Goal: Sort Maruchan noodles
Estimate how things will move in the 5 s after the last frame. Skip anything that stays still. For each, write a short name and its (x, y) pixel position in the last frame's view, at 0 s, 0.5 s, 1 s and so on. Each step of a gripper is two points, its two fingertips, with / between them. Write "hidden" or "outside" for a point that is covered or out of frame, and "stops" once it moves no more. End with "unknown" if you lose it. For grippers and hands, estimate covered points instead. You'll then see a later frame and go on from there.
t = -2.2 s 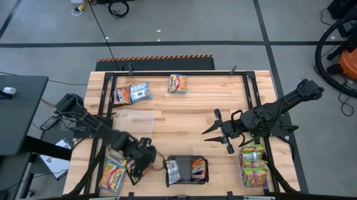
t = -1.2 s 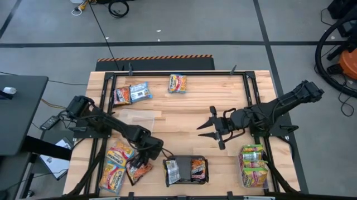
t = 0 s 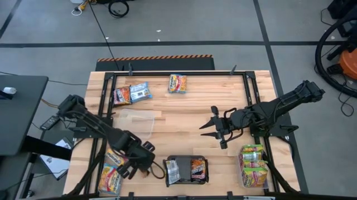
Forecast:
black and orange noodle packet: (139, 168) (154, 164) (165, 165) (174, 168) (177, 169) stops
robot's left gripper: (141, 167)/(141, 167) (148, 164)/(148, 164) (168, 164)/(168, 164) (177, 166)/(177, 166) (177, 165)/(177, 165) (174, 169)/(173, 170) (170, 163)/(168, 164) (144, 116)/(144, 117) (127, 86)/(129, 89) (121, 92)/(125, 97) (121, 97)/(126, 102)
robot's right gripper: (201, 135)/(199, 129) (205, 136)/(204, 131) (209, 136)/(207, 130) (209, 136)/(208, 131) (209, 137)/(208, 131) (209, 138)/(208, 132) (209, 138)/(208, 133) (209, 138)/(208, 133) (207, 140)/(206, 134) (207, 140)/(206, 135) (205, 137)/(205, 132)

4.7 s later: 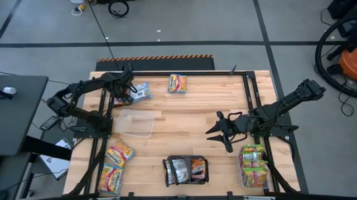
black and orange noodle packet: (122, 96) (124, 96) (128, 92) (128, 91) (128, 91) (128, 91) (128, 90) (133, 94) (155, 118) (176, 142) (187, 160)
light blue noodle packet: (140, 92) (143, 91) (152, 84) stops
robot's left gripper: (120, 96)/(125, 100) (125, 94)/(129, 98) (130, 90)/(134, 95) (129, 92)/(133, 97) (131, 94)/(135, 98) (128, 93)/(133, 96) (128, 93)/(129, 93) (132, 89)/(132, 89) (153, 102)/(153, 102) (173, 133)/(173, 133) (184, 159)/(184, 159)
robot's right gripper: (206, 139)/(205, 133) (205, 135)/(204, 130) (205, 135)/(204, 130) (205, 135)/(204, 130) (205, 135)/(204, 130) (205, 135)/(204, 130) (205, 136)/(204, 130) (207, 140)/(206, 134) (207, 140)/(206, 134) (208, 139)/(207, 133) (211, 122)/(211, 116)

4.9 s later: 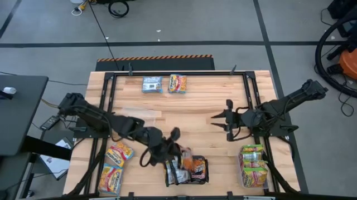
black and orange noodle packet: (186, 159) (191, 166) (191, 168) stops
yellow and blue noodle packet: (119, 153) (119, 153) (119, 153) (119, 153) (119, 153) (119, 153) (119, 154) (119, 154) (119, 154) hidden (139, 114)
robot's left gripper: (182, 154)/(182, 154) (188, 163)/(188, 163) (188, 160)/(188, 160) (189, 162)/(189, 162) (193, 166)/(192, 167) (175, 158)/(171, 165) (129, 162)/(131, 169) (124, 156)/(128, 161) (124, 157)/(127, 161) (121, 154)/(121, 154) (134, 119)/(134, 119)
robot's right gripper: (211, 124)/(211, 118) (210, 123)/(210, 117) (210, 123)/(210, 118) (210, 125)/(210, 120) (207, 130)/(207, 124) (205, 132)/(204, 127) (204, 129)/(204, 124) (204, 128)/(203, 123) (204, 129)/(203, 123) (204, 129)/(203, 123) (204, 133)/(204, 127)

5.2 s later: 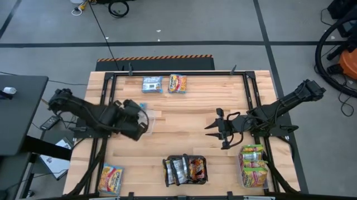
yellow and blue noodle packet: (139, 114) (143, 119) hidden (150, 127) (153, 119) (155, 119) stops
clear plastic container: (137, 121) (137, 121) (137, 121) (139, 124) (142, 121) (144, 121) stops
robot's left gripper: (137, 114)/(137, 114) (143, 118)/(143, 118) (148, 126)/(148, 126) (150, 120)/(150, 120) (156, 118)/(156, 118) (156, 117)/(158, 118) (155, 112)/(158, 115) (138, 94)/(142, 95) (138, 83)/(143, 84) (142, 89)/(147, 89) (148, 89)/(150, 89)
robot's right gripper: (205, 134)/(205, 129) (207, 137)/(206, 131) (208, 140)/(207, 134) (208, 140)/(207, 134) (210, 142)/(209, 137) (210, 142)/(209, 137) (210, 142)/(209, 137) (208, 139)/(207, 134) (206, 134)/(206, 129) stops

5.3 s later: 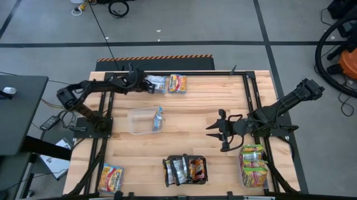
light blue noodle packet: (156, 84) (149, 87) (140, 94) (137, 105) (144, 111) (153, 112) (159, 115) stops
robot's left gripper: (148, 86)/(149, 86) (144, 85)/(144, 85) (137, 95)/(137, 95) (132, 108)/(132, 109) (139, 111)/(139, 111) (151, 116)/(151, 116) (159, 121)/(160, 124) (153, 116)/(154, 122) (138, 116)/(140, 122) (138, 119)/(140, 124) (139, 119)/(141, 125)
robot's right gripper: (206, 134)/(206, 129) (206, 135)/(206, 130) (206, 135)/(205, 130) (204, 133)/(204, 127) (203, 129)/(203, 124) (203, 130)/(203, 124) (202, 128)/(202, 123) (191, 116)/(193, 111) (182, 106)/(184, 98) (182, 96)/(184, 89) (184, 91)/(185, 88)

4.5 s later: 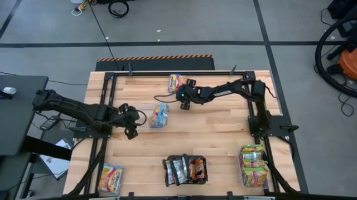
yellow and blue noodle packet: (177, 83) (176, 83) (170, 90) (160, 92) (152, 103) (144, 113) (143, 113) (146, 114) (149, 114) stops
robot's left gripper: (138, 119)/(140, 124) (139, 119)/(141, 125) (141, 115)/(143, 121) (135, 98)/(138, 103) (132, 95)/(135, 101) (134, 105)/(137, 110) (133, 107)/(135, 112) (134, 107)/(137, 113) (136, 119)/(137, 124) (136, 111)/(138, 117) (137, 111)/(139, 117)
robot's right gripper: (182, 96)/(184, 89) (184, 91)/(185, 88) (182, 89)/(182, 88) (170, 92)/(171, 92) (155, 106)/(155, 105) (143, 115)/(143, 115) (144, 116)/(144, 116) (148, 117)/(148, 117) (153, 121)/(153, 120) (151, 116)/(151, 115) (153, 116)/(155, 113)

